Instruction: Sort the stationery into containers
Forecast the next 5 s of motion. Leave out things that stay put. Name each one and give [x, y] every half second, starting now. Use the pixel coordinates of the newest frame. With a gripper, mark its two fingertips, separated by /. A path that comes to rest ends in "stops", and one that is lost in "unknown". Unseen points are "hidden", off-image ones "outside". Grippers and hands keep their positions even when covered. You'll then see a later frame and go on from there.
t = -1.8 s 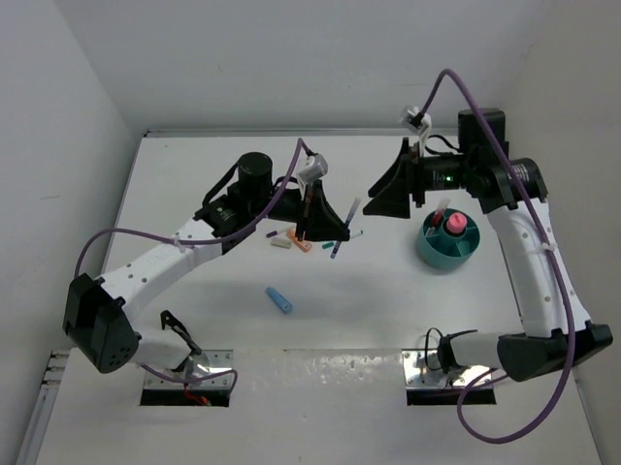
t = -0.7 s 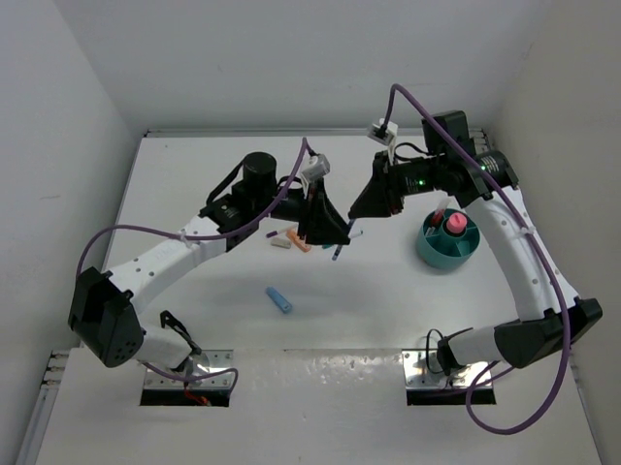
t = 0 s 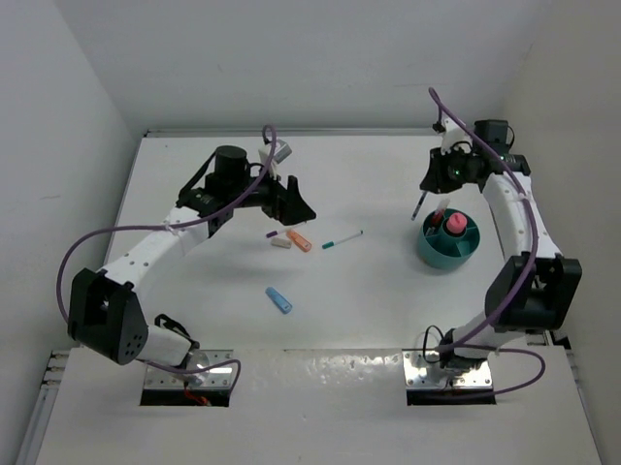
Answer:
blue pen: [424, 195] [440, 185] [439, 195] [437, 202] [444, 208] stops
teal-capped white marker: [343, 239] [343, 239] [343, 239] [343, 239] [343, 239] [343, 239] [343, 239] [343, 239] [343, 239] [338, 237] [329, 236]
robot's left gripper: [296, 200]/[315, 214] [293, 210]/[311, 220] [294, 212]/[313, 221] [293, 214]/[312, 223] [291, 215]/[310, 223] [291, 216]/[309, 225] [309, 207]/[323, 225] [335, 220]/[343, 234] [347, 231]/[352, 241] [346, 244]/[346, 244] [341, 229]/[341, 232]
robot's right gripper: [422, 185]/[425, 184] [440, 172]/[443, 172] [439, 183]/[442, 182] [434, 193]/[437, 192] [446, 192]/[449, 191] [441, 194]/[452, 193] [454, 173]/[470, 174] [454, 166]/[471, 166] [453, 175]/[469, 175] [448, 178]/[463, 179] [414, 193]/[425, 195]

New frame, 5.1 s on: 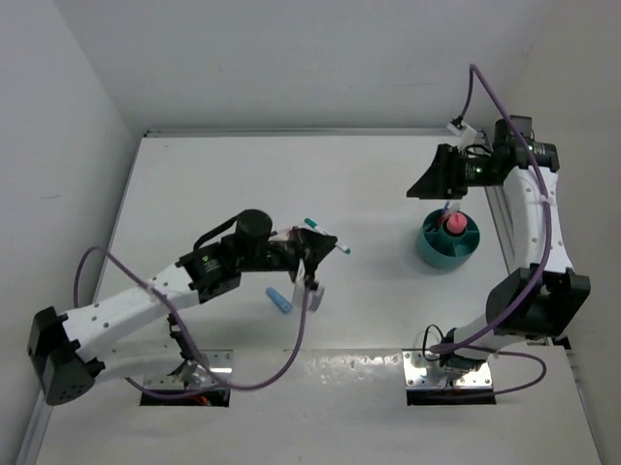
teal-capped white marker: [327, 235] [321, 282] [327, 301] [331, 303] [333, 297] [358, 265] [423, 237] [441, 242] [444, 224] [441, 229] [437, 235]
robot's left gripper: [337, 241]/[336, 244] [326, 294]/[325, 295] [330, 314]/[329, 314] [334, 316]/[333, 316] [334, 313]/[333, 313] [331, 299]/[320, 299] [315, 197]/[320, 236] [265, 185]/[291, 213] [267, 189]/[293, 216] [256, 195]/[282, 217] [248, 202]/[270, 218]
robot's right gripper: [409, 193]/[420, 195] [359, 234]/[366, 234] [337, 261]/[340, 256] [325, 273]/[326, 269] [321, 280]/[321, 279] [352, 235]/[352, 235] [432, 200]/[433, 198] [436, 231]/[437, 230] [442, 203]/[442, 202] [434, 221]/[435, 220] [430, 223]/[437, 214]

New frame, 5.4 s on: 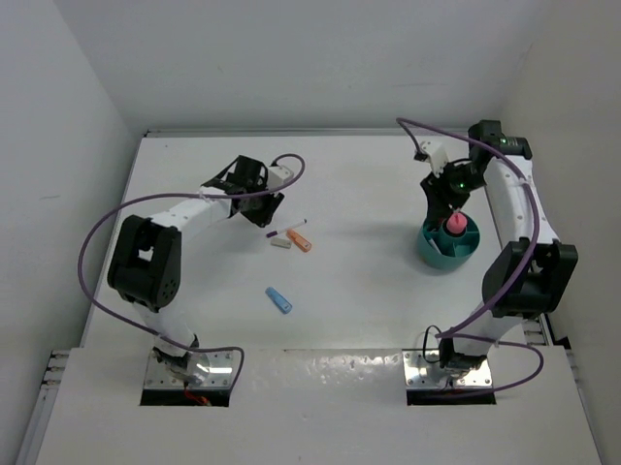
purple-capped white marker: [286, 229] [286, 229] [286, 229] [287, 230] [292, 218] [305, 255] [320, 284] [327, 285] [325, 280] [390, 221] [437, 220]
robot's left gripper: [261, 214]/[271, 222] [298, 203]/[308, 214] [299, 217]/[307, 227] [304, 222]/[305, 223] [316, 194]/[315, 198] [311, 293]/[309, 294] [326, 318]/[325, 318] [332, 316]/[331, 316] [335, 312]/[326, 311] [332, 280]/[317, 293] [319, 202]/[332, 238]
robot's right gripper: [428, 217]/[437, 206] [415, 204]/[425, 196] [417, 202]/[427, 194] [418, 203]/[428, 195] [410, 197]/[424, 188] [357, 215]/[362, 207] [328, 254]/[331, 246] [319, 268]/[320, 262] [316, 269]/[316, 268] [375, 206]/[376, 205] [436, 216]/[437, 214]

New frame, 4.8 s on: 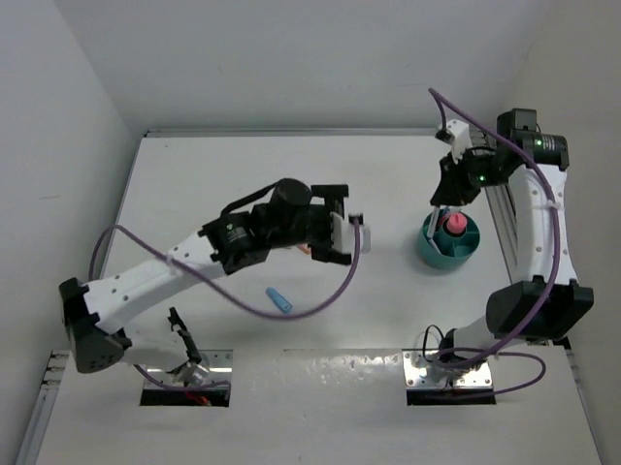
purple-capped white marker: [435, 216] [440, 226] [440, 233] [437, 238] [433, 242] [433, 243] hidden [433, 243] stops
short blue highlighter: [279, 300] [279, 300] hidden hidden hidden hidden hidden [347, 230] [361, 229] [382, 217] [441, 207]
robot's left gripper: [346, 197]/[348, 240] [299, 203]/[318, 230] [282, 209]/[303, 233] [274, 253]/[276, 278] [287, 289]/[271, 316] [282, 289]/[270, 306] [304, 263]/[303, 271] [348, 227]/[350, 235] [352, 226]/[355, 234] [357, 215]/[362, 232] [336, 210]/[348, 244]
robot's right gripper: [432, 200]/[433, 199] [438, 221]/[439, 219] [436, 226]/[437, 224] [423, 225]/[435, 209] [408, 218]/[421, 214] [407, 230]/[418, 230] [391, 242]/[404, 248] [368, 220]/[379, 228] [363, 228]/[368, 229] [377, 224]/[379, 224] [446, 207]/[449, 207]

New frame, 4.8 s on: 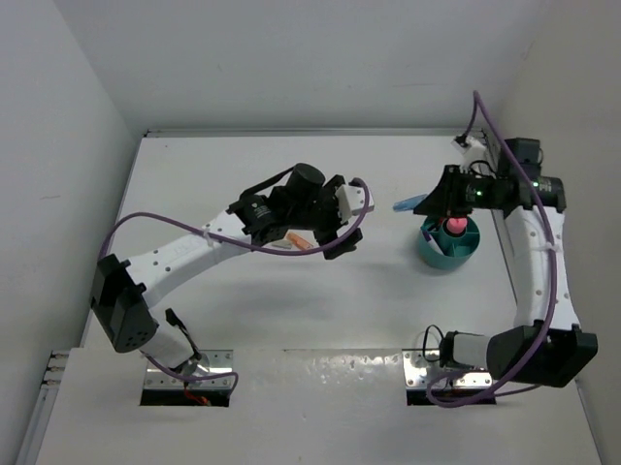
short blue highlighter: [410, 203] [475, 216] [473, 239] [467, 241] [460, 248] stops
short orange highlighter: [300, 242] [300, 242] [300, 242] [300, 242] [300, 242] [300, 242] [301, 242] [311, 239] [356, 218] [375, 223] [380, 226]
robot's left gripper: [345, 211]/[356, 246] [324, 204]/[338, 236] [310, 200]/[328, 228] [299, 194]/[318, 220] [303, 211]/[311, 236] [315, 223]/[310, 248] [310, 233]/[303, 255] [312, 241]/[311, 249] [360, 211]/[362, 221] [383, 220]/[385, 230] [383, 222]/[385, 232]
robot's right gripper: [415, 210]/[418, 210] [484, 229]/[488, 229] [479, 241]/[482, 240] [473, 242]/[477, 241] [468, 225]/[484, 224] [459, 218]/[475, 219] [457, 219]/[472, 219] [433, 222]/[446, 225] [394, 208]/[403, 219] [382, 212]/[392, 221] [386, 220]/[387, 221]

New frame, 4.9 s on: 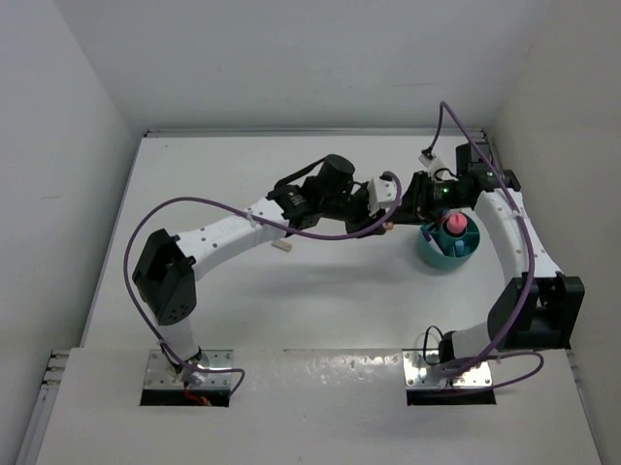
short orange highlighter: [379, 226] [385, 228] [450, 213] [491, 231] [483, 236] [470, 244] [463, 249] stops
grey eraser: [281, 245] [281, 245] [281, 245] [281, 245] [281, 245] [281, 245] [281, 245] [281, 245] [285, 241] [325, 219] [351, 212]
robot's left gripper: [383, 221]/[385, 231] [379, 209]/[386, 240] [345, 201]/[356, 232] [329, 193]/[344, 224] [314, 199]/[330, 228] [294, 198]/[310, 225] [285, 218]/[288, 244] [278, 231]/[276, 256] [282, 238]/[281, 244] [312, 212]/[314, 219] [349, 212]/[351, 219]
robot's right gripper: [386, 219]/[387, 220] [390, 222]/[392, 222] [461, 199]/[464, 199] [503, 224]/[505, 224] [486, 226]/[489, 226] [469, 227]/[482, 226] [457, 200]/[470, 200] [445, 203]/[458, 203] [443, 203]/[455, 203] [420, 200]/[433, 203] [386, 189]/[396, 189]

